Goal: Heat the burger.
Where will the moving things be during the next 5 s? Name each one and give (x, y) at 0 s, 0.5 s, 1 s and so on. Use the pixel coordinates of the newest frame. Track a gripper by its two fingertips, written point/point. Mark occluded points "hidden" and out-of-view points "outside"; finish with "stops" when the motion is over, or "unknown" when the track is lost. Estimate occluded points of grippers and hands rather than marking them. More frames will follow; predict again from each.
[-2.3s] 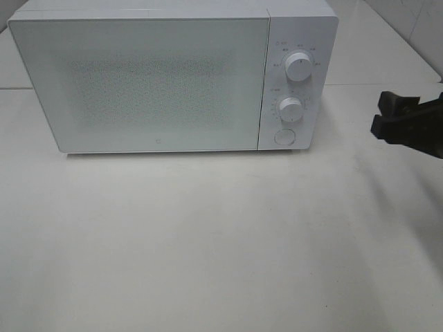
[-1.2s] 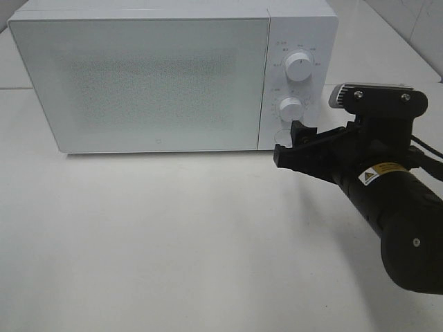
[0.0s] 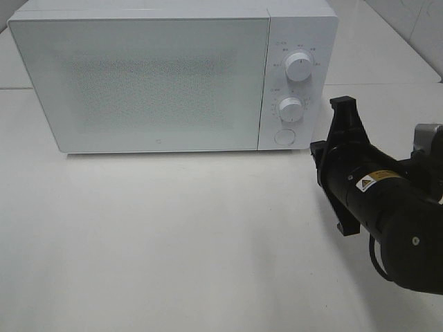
white microwave door: (144, 84) (144, 84) (144, 84) (144, 84) (144, 84) (144, 85) (144, 85) (133, 109) (96, 145) (68, 163) (61, 165)
right gripper: (319, 149)/(319, 145) (306, 157)/(306, 153) (296, 142)/(296, 138) (290, 138)/(290, 133) (285, 139)/(285, 135) (283, 138)/(283, 134) (283, 138)/(283, 134) (282, 138)/(282, 133) (282, 137)/(282, 133) (282, 133)/(282, 129) (277, 128)/(277, 124)

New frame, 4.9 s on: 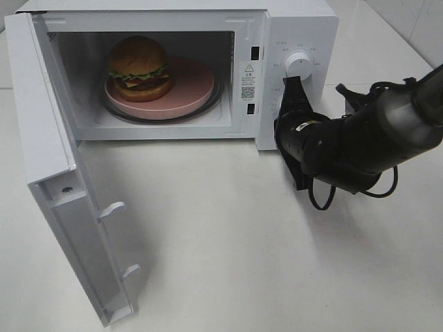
right gripper: (280, 124)/(280, 120) (266, 147)/(266, 143) (256, 184)/(260, 182) (263, 204)/(274, 191) (275, 194)/(296, 166) (268, 175)/(290, 141) (251, 158)/(265, 122) (230, 147)/(240, 111) (208, 140)/(216, 105) (186, 134)/(193, 100) (174, 134)/(179, 101)

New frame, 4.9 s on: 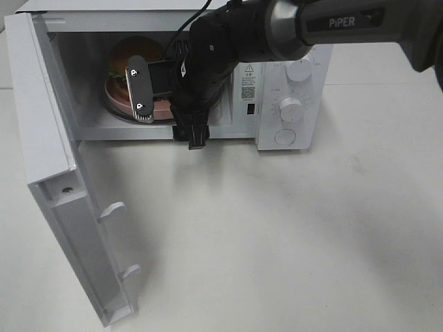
pink plate: (160, 88) (160, 88) (160, 88) (165, 88) (168, 90) (169, 98) (169, 105) (177, 112) (200, 122) (232, 132) (272, 156)
burger: (140, 69) (140, 69) (140, 69) (144, 70) (148, 72) (147, 80) (146, 86) (150, 90) (173, 97) (204, 103) (242, 124)
right gripper: (175, 133)/(181, 100) (168, 137)/(173, 104) (167, 142)/(172, 109) (169, 130)/(171, 112) (171, 123)/(172, 116) (174, 133)/(175, 125) (179, 142)/(179, 134) (194, 153)/(195, 145) (224, 166)/(225, 157) (262, 180)/(263, 171) (299, 217)/(297, 203)

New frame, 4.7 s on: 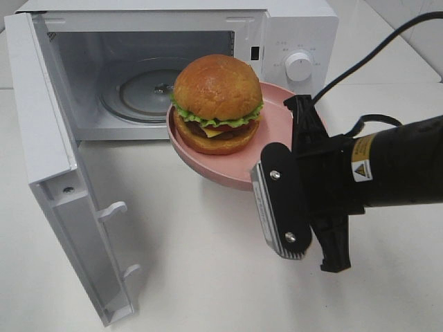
pink plate: (245, 136) (289, 169) (363, 165) (430, 165) (442, 144) hidden hidden hidden hidden hidden (442, 241)
burger: (217, 105) (260, 136) (329, 124) (404, 120) hidden hidden hidden hidden hidden hidden hidden
right gripper: (278, 187)/(279, 177) (314, 237)/(309, 220) (377, 234)/(374, 215) (432, 232)/(432, 214) outside outside outside (431, 259)/(439, 239) (422, 241)/(439, 223) (412, 222)/(438, 207) (411, 211)/(439, 196)

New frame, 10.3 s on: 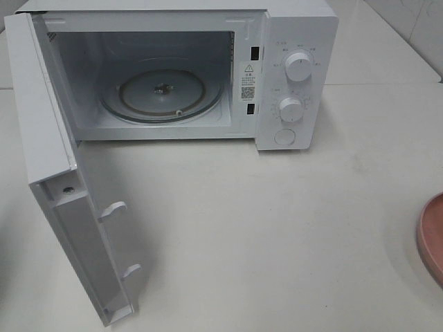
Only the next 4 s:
white microwave door: (61, 165) (61, 165) (66, 164) (83, 156) (123, 123) (140, 98) (143, 91) (143, 88) (144, 85)
left gripper: outside outside outside (45, 123)/(48, 130) (112, 108)/(115, 114) (168, 92)/(172, 97) (189, 79)/(193, 83) (203, 67)/(207, 71) (217, 55)/(221, 59)

